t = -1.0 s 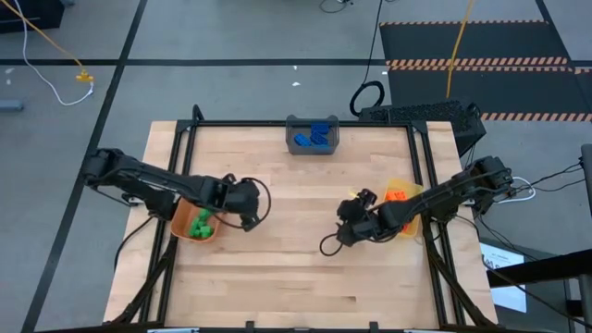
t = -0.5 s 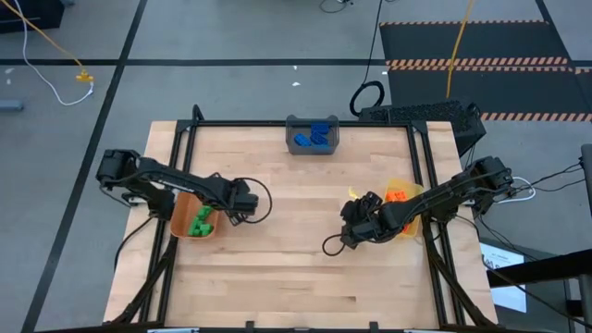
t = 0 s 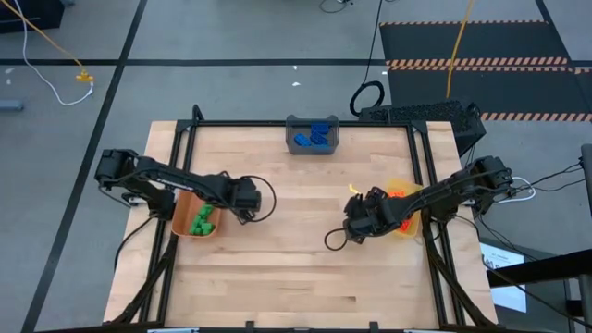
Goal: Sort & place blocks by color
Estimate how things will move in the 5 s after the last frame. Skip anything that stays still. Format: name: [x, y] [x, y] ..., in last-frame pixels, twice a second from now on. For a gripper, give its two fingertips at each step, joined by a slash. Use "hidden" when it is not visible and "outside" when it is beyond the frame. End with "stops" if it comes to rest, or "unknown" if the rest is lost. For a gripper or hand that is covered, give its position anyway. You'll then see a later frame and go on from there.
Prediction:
robot's left gripper: [236, 192]/[243, 202] [257, 194]/[264, 204] [258, 196]/[264, 207] [273, 194]/[279, 205] [280, 192]/[286, 203] [293, 193]/[297, 206] [298, 196]/[298, 206] [265, 207]/[265, 207] [244, 205]/[244, 205] [238, 206]/[238, 207] [234, 209]/[234, 209]
robot's right gripper: [350, 221]/[361, 202] [376, 216]/[388, 198] [381, 228]/[393, 209] [357, 213]/[369, 193] [371, 216]/[385, 199] [349, 215]/[360, 196] [344, 211]/[348, 195] [362, 208]/[362, 208] [371, 207]/[371, 207] [375, 205]/[375, 205] [375, 204]/[375, 204]

